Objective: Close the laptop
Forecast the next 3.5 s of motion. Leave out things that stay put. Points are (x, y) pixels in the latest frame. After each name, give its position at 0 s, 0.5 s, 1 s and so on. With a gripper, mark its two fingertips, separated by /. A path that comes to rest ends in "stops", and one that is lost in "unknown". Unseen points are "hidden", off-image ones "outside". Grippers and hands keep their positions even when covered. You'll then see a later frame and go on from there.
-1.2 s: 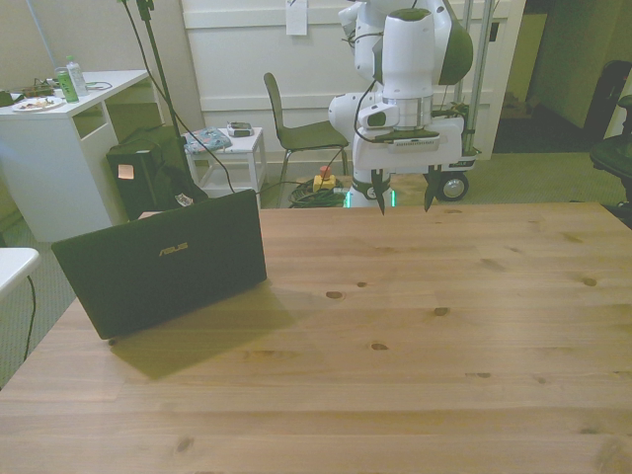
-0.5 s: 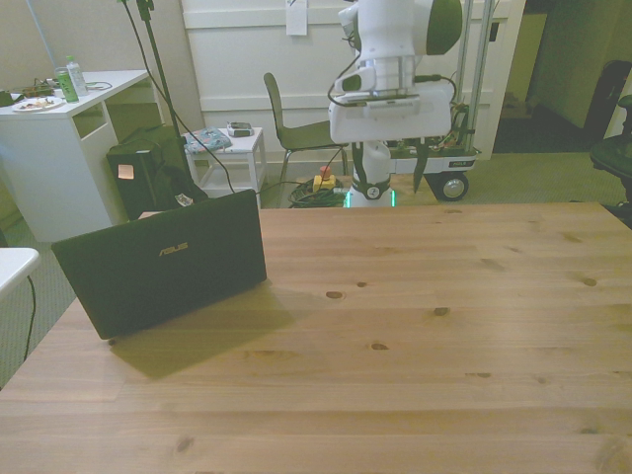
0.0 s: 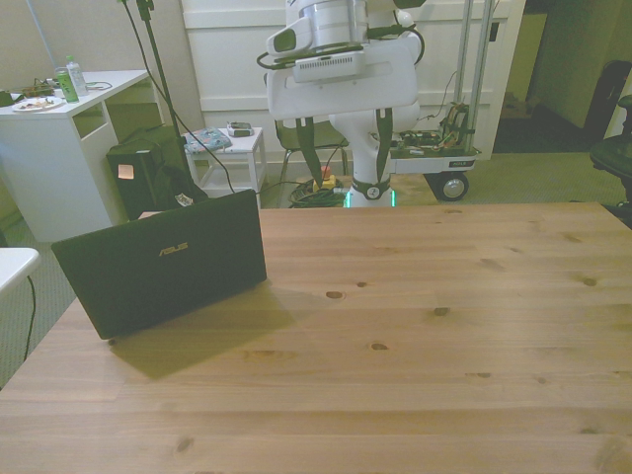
gripper: (328, 180)/(384, 175) (262, 206)/(317, 206) (238, 217)/(287, 221) (232, 215)/(271, 218) (229, 217)/(240, 219) (218, 203)/(218, 203) (224, 209)/(224, 209) (231, 234)/(231, 234)

